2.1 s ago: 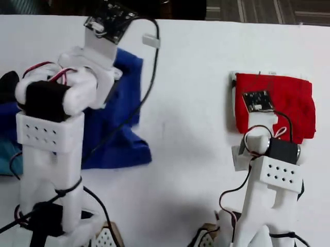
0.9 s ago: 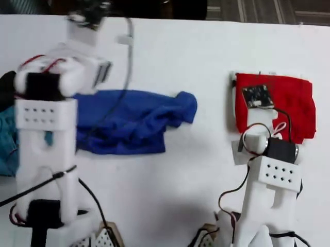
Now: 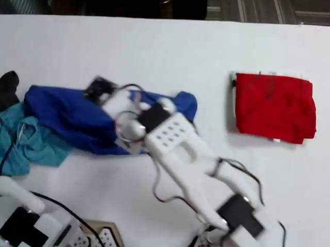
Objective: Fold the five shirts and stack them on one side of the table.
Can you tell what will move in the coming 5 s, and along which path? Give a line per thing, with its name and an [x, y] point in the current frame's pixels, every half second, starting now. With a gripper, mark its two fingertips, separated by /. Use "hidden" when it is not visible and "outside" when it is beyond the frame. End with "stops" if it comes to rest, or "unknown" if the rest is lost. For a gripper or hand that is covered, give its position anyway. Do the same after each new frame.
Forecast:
blue printed T-shirt: [111, 118] [111, 118] [111, 118] [114, 112] [133, 102] [170, 91] [191, 94] [194, 95] stops
left gripper: outside outside outside outside outside [38, 145]/[27, 144] [75, 137]/[60, 135] [118, 128]/[104, 124] [144, 122]/[130, 117] [152, 119]/[140, 115] [153, 118]/[143, 116]
right gripper: [128, 151]/[136, 145] [90, 157]/[99, 148] [87, 148]/[94, 141] [108, 126]/[110, 123] [151, 93]/[154, 91] [210, 70]/[213, 70] [230, 71]/[236, 71] [223, 75]/[232, 75] [223, 99]/[232, 98] [222, 110]/[231, 108] [222, 112]/[231, 109]

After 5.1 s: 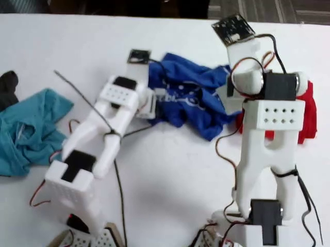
blue printed T-shirt: [194, 95] [194, 95] [187, 95] [174, 98] [157, 110] [153, 115] [153, 115] [153, 115] [153, 115] [154, 112] [155, 104]
left gripper: [153, 118]/[143, 116] [148, 121]/[145, 120] [128, 112]/[125, 110] [102, 105]/[98, 103] [81, 145]/[78, 143] [75, 159]/[72, 156] [75, 160]/[72, 157] [75, 160]/[72, 157] [75, 160]/[72, 157] [72, 148]/[69, 145] [65, 120]/[63, 117]
right gripper: [222, 112]/[231, 109] [222, 112]/[231, 109] [222, 112]/[231, 109] [218, 98]/[227, 97] [183, 86]/[193, 83] [149, 84]/[159, 79] [134, 90]/[144, 85] [135, 95]/[143, 90] [144, 89]/[149, 87] [157, 85]/[160, 83] [177, 82]/[180, 80]

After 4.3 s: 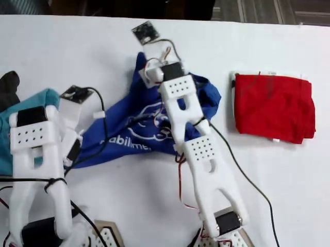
blue printed T-shirt: [154, 115] [155, 107] [156, 99] [151, 103] [142, 115] [133, 127] [131, 130] stops
left gripper: [75, 160]/[72, 157] [68, 131]/[65, 128] [61, 102]/[58, 99] [61, 103]/[58, 100] [65, 123]/[62, 120] [70, 142]/[67, 140] [70, 146]/[67, 144] stops
right gripper: [149, 86]/[152, 84] [169, 83]/[172, 81] [189, 81]/[192, 78] [189, 99]/[193, 96] [176, 130]/[180, 127] [162, 161]/[168, 157] [159, 168]/[166, 163] [157, 168]/[166, 161] [157, 169]/[167, 161] [158, 172]/[166, 166] [160, 170]/[163, 167]

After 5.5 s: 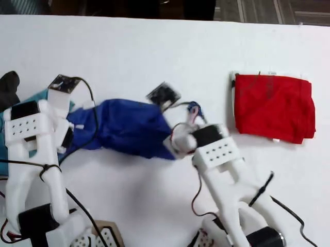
blue printed T-shirt: [134, 128] [140, 126] [141, 127] [141, 130] [141, 130] [141, 130] [141, 130] [143, 129] [151, 121] [159, 113] [168, 103]
left gripper: [70, 146]/[67, 144] [86, 140]/[83, 137] [86, 145]/[80, 140] [84, 154]/[72, 145] [94, 160]/[82, 150] [107, 166]/[97, 156] [110, 169]/[102, 161] [105, 168]/[100, 162] [98, 152]/[94, 147] [91, 136]/[87, 132] [80, 112]/[77, 109]
right gripper: [174, 153]/[177, 151] [189, 133]/[192, 131] [207, 124]/[211, 122] [227, 118]/[230, 116] [229, 118]/[232, 116] [226, 120]/[229, 119] [225, 121]/[228, 119] [226, 118]/[229, 116] [229, 102]/[233, 101] [233, 87]/[237, 85] [244, 68]/[249, 66]

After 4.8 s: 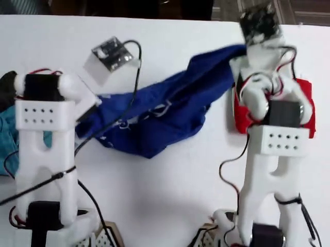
blue printed T-shirt: [163, 108] [175, 95] [181, 111] [185, 134] [188, 157] [180, 145] [173, 132] [165, 119] [165, 126] [165, 129] [165, 132]
left gripper: [87, 127]/[84, 123] [71, 90]/[67, 87] [57, 93]/[53, 90] [43, 105]/[38, 103] [29, 118]/[24, 117] [49, 101]/[45, 99] [69, 84]/[65, 82] [89, 67]/[86, 65] [98, 75]/[95, 72] [101, 82]/[98, 79] [101, 87]/[97, 84]
right gripper: [235, 78]/[239, 76] [259, 52]/[264, 51] [278, 72]/[284, 71] [297, 104]/[304, 102] [316, 135]/[324, 134] [281, 109]/[287, 108] [245, 83]/[251, 82] [210, 57]/[214, 56] [202, 70]/[205, 69] [200, 74]/[204, 73] [206, 78]/[209, 77]

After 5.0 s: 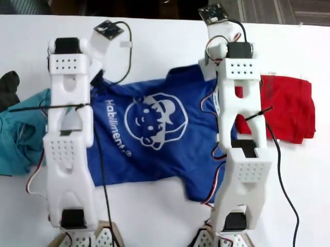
blue printed T-shirt: [165, 132] [166, 138] [166, 144] [166, 146] [166, 148] [166, 149] [165, 150] stops
left gripper: [101, 87]/[97, 84] [98, 107]/[95, 104] [96, 130]/[93, 128] [98, 150]/[94, 147] [98, 166]/[95, 163] [97, 171]/[94, 168] [98, 176]/[95, 174] [100, 179]/[95, 175] [100, 179]/[93, 171] [95, 159]/[85, 148] [101, 133]/[90, 127]
right gripper: [206, 78]/[209, 77] [210, 84]/[213, 83] [216, 107]/[219, 105] [216, 139]/[219, 138] [217, 166]/[220, 164] [222, 168]/[226, 166] [221, 181]/[224, 178] [218, 188]/[223, 185] [217, 185]/[225, 180] [215, 166]/[226, 160] [206, 140]/[217, 135]

